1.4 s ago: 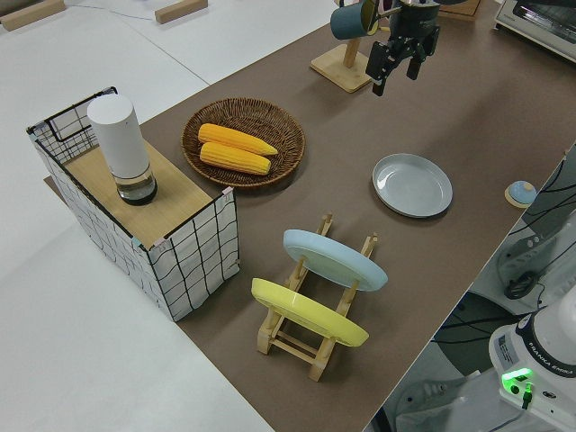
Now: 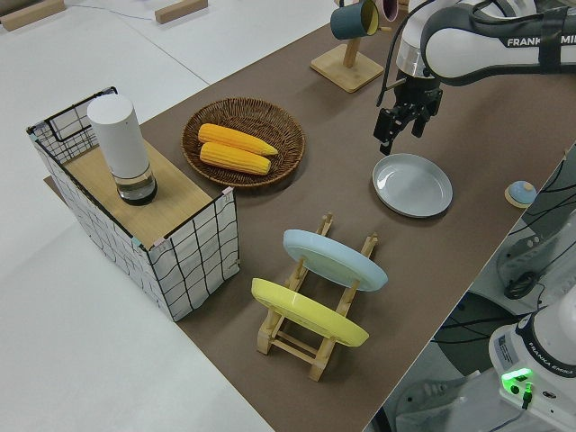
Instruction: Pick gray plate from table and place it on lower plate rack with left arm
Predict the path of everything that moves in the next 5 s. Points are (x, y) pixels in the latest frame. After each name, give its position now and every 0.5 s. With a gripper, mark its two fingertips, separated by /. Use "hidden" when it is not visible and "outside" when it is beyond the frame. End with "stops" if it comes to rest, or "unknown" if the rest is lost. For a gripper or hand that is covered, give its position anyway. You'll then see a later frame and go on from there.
gray plate: (412, 185) (412, 185) (412, 185) (412, 185) (412, 185) (412, 185) (412, 185) (415, 186) (418, 187) (421, 187) (425, 173)
robot's left gripper: (413, 134)/(384, 150) (412, 149)/(384, 166) (416, 166)/(390, 182) (416, 174)/(390, 190) (414, 179)/(389, 197) (412, 186)/(387, 204) (410, 196)/(386, 214) (409, 199)/(386, 217) (398, 207)/(392, 211) (396, 208)/(394, 210) (400, 197)/(398, 199)

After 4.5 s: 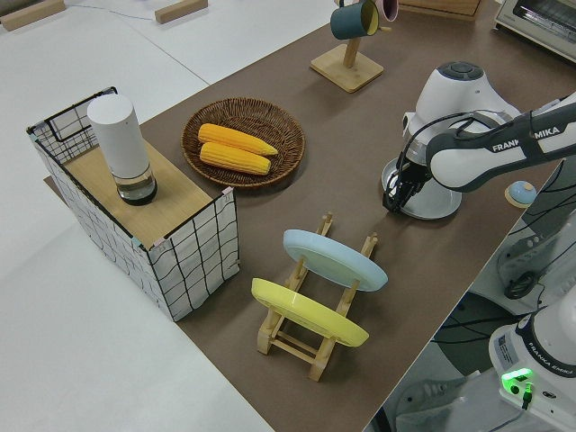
gray plate: (421, 188) (425, 174) (427, 162) (425, 166) (420, 172) (408, 186) (395, 200) (382, 211) (371, 216) (362, 214) (358, 217)
robot's left gripper: (396, 208)/(394, 210) (399, 200)/(397, 201) (404, 181)/(402, 183) (415, 161)/(413, 161) (411, 170)/(410, 169) (419, 162)/(419, 160) (399, 179)/(400, 177) (385, 196)/(385, 194) (372, 202)/(372, 199) (361, 201)/(361, 199) (354, 205)/(355, 203)

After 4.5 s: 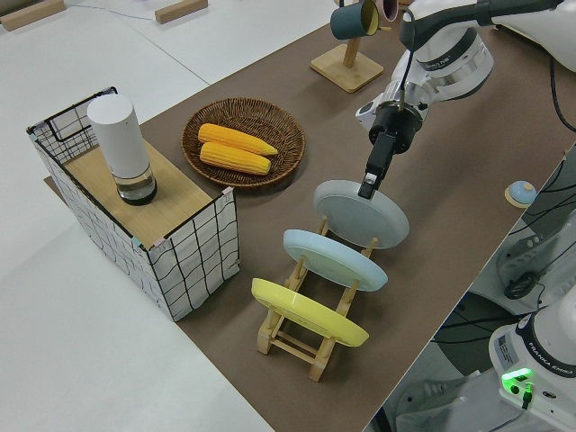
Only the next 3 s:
robot's left gripper: (360, 201)/(360, 199) (354, 205)/(354, 203) (352, 208)/(355, 192) (351, 169)/(350, 147) (380, 106)/(372, 104) (407, 65)/(392, 79) (408, 42)/(377, 59)

